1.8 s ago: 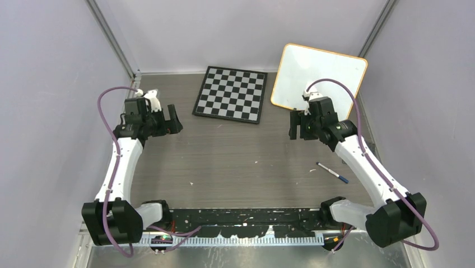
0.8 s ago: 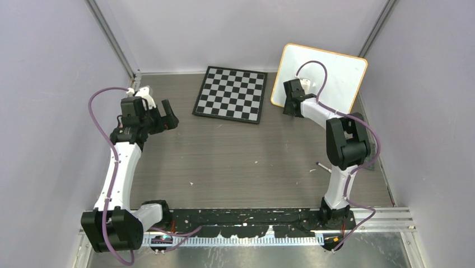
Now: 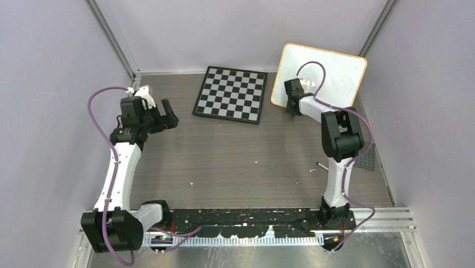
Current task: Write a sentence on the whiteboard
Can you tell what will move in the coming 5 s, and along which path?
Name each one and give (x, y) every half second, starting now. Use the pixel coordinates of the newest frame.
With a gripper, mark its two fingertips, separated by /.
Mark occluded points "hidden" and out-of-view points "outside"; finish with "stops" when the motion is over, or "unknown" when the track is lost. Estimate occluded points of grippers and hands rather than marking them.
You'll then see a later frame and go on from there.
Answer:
orange-framed whiteboard: (318, 81) (317, 92) (308, 100) (290, 111) (270, 122) (249, 138) (245, 145) stops
robot's left gripper: (156, 124)/(177, 119) (156, 124)/(177, 118) (157, 125)/(178, 120) (155, 123)/(176, 117) (152, 119)/(173, 111) (149, 120)/(170, 111) (148, 120)/(169, 111) (152, 119)/(173, 112) (156, 118)/(177, 114) stops
robot's right gripper: (294, 112)/(297, 113) (298, 123)/(300, 124) (290, 137)/(292, 137) (280, 152)/(283, 151) (267, 164)/(269, 163) (255, 181)/(257, 179) (251, 194)/(258, 184) (277, 177)/(286, 162) (317, 168)/(329, 158) (322, 170)/(329, 163) (326, 169)/(326, 168)

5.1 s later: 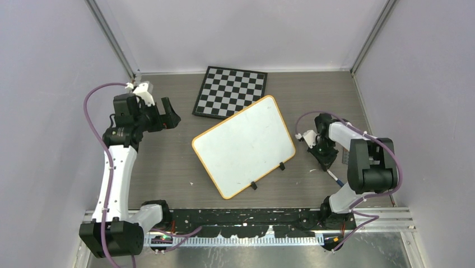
white marker pen: (332, 175) (316, 125) (281, 95) (271, 95) (265, 94) (260, 111) (257, 127) (257, 133) (259, 135) stops
blue marker cap: (340, 183) (317, 138) (276, 110) (263, 107) (256, 105) (248, 119) (243, 132) (243, 137) (243, 139) stops
robot's left gripper: (158, 121)/(179, 118) (160, 112)/(181, 114) (200, 103)/(216, 111) (242, 107)/(256, 117) (253, 107)/(262, 114) (249, 122)/(250, 124) (243, 139)/(243, 141) (245, 141)/(245, 143) (244, 146)/(244, 148) (245, 149)/(245, 150) (245, 145)/(245, 154)
robot's right gripper: (326, 169)/(326, 169) (320, 119)/(320, 119) (287, 85)/(287, 85) (278, 86)/(278, 87) (268, 87)/(269, 88) (261, 104)/(268, 107) (257, 133)/(261, 133) (255, 137)/(258, 136) (256, 145)/(258, 144) (257, 154)/(259, 153) (258, 153)/(259, 152)

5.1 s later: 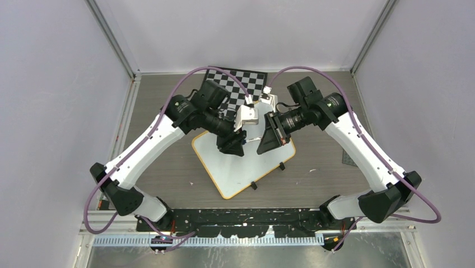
white marker pen: (259, 138) (257, 136) (258, 139) (258, 141) (258, 142) (257, 139) (257, 139) (257, 139) (258, 138) (259, 133) (270, 125)
blue marker cap: (243, 141) (242, 139) (243, 142) (244, 143) (243, 144) (242, 141) (241, 139) (242, 140) (242, 141) (240, 139) (225, 131)
robot's left gripper: (244, 144)/(244, 154) (240, 142)/(241, 143) (241, 146)/(241, 147) (242, 148)/(242, 149) (244, 144)/(244, 152) (242, 137)/(243, 145) (242, 138)/(243, 145) (244, 145)/(244, 147) (245, 147)/(245, 149) (245, 144)/(245, 146) (227, 137)/(228, 139)
robot's right gripper: (258, 152)/(259, 151) (257, 148)/(258, 147) (258, 152)/(261, 149) (259, 153)/(261, 151) (259, 153)/(259, 152) (257, 151)/(258, 151) (257, 152)/(258, 151) (256, 151)/(258, 149) (255, 147)/(256, 146) (257, 144)/(257, 143) (275, 130)/(276, 130)

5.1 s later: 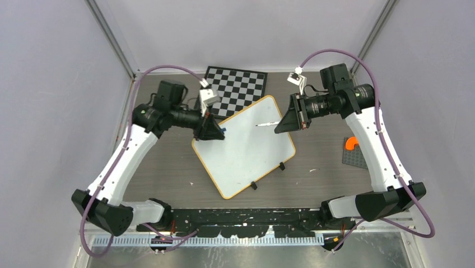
white marker pen: (272, 124) (273, 124) (271, 129) (266, 135) (266, 139) (266, 138) (269, 136) (270, 138) (271, 142) (268, 145) (259, 140)
blue marker cap: (222, 130) hidden hidden hidden (169, 158) stops
robot's left gripper: (224, 134)/(225, 136) (171, 112)/(173, 113) (161, 148)/(163, 148) (162, 156)/(163, 156) (163, 157)/(169, 158) (164, 122)/(175, 125) (210, 111)/(215, 114) (228, 124)/(231, 125) (242, 127)/(242, 128) (237, 126)/(241, 130) (201, 128)/(207, 131)
robot's right gripper: (275, 131)/(276, 130) (275, 131)/(276, 130) (274, 135)/(275, 134) (268, 142)/(269, 141) (267, 146)/(269, 145) (268, 144)/(269, 143) (271, 143)/(272, 142) (272, 145)/(274, 143) (274, 149)/(275, 147) (272, 151)/(273, 150) (262, 147)/(263, 145)

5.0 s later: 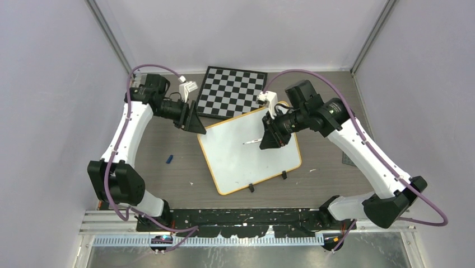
white marker pen: (258, 140) (242, 142) (231, 145) (225, 144) (223, 142) (221, 140) (221, 135) (221, 130) (221, 135) (224, 134) (230, 131)
robot's left gripper: (201, 129)/(207, 131) (207, 128)/(208, 128) (208, 127)/(208, 128) (208, 127)/(208, 128) (208, 127)/(208, 128) (208, 127)/(208, 128) (208, 127)/(208, 127) (208, 127)/(209, 127) (208, 127)/(208, 127) (205, 125)/(210, 127) (197, 108)/(204, 124)
robot's right gripper: (261, 147)/(262, 145) (247, 145)/(248, 142) (231, 151)/(232, 149) (227, 150)/(228, 147) (224, 148)/(225, 146) (222, 146)/(223, 144) (223, 136)/(225, 134) (225, 135)/(226, 133) (229, 146)/(230, 144) (229, 144)/(230, 142) (234, 141)/(235, 139)

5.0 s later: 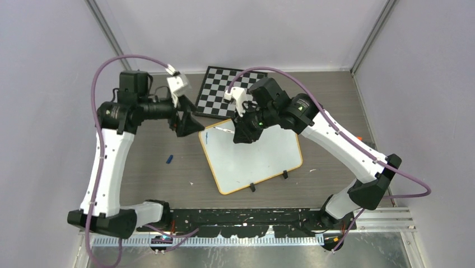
white marker pen: (230, 131) (232, 143) (231, 135) (232, 128) (232, 128) (234, 130) (235, 134) (228, 137) (224, 134) (221, 132) (220, 130)
robot's left gripper: (199, 110)/(206, 127) (218, 133)/(219, 143) (219, 138)/(219, 139) (221, 133)/(221, 134) (222, 135)/(222, 136) (218, 127)/(222, 141) (192, 117)/(200, 120) (199, 123)/(204, 125) (205, 126)/(206, 127) stops
robot's right gripper: (234, 141)/(236, 139) (230, 153)/(231, 151) (228, 149)/(232, 144) (228, 137)/(231, 134) (228, 137)/(230, 136) (230, 139)/(230, 139) (236, 141)/(237, 140) (228, 142)/(229, 140) (222, 138)/(224, 137) (222, 136)/(223, 134) (220, 135)/(221, 134)

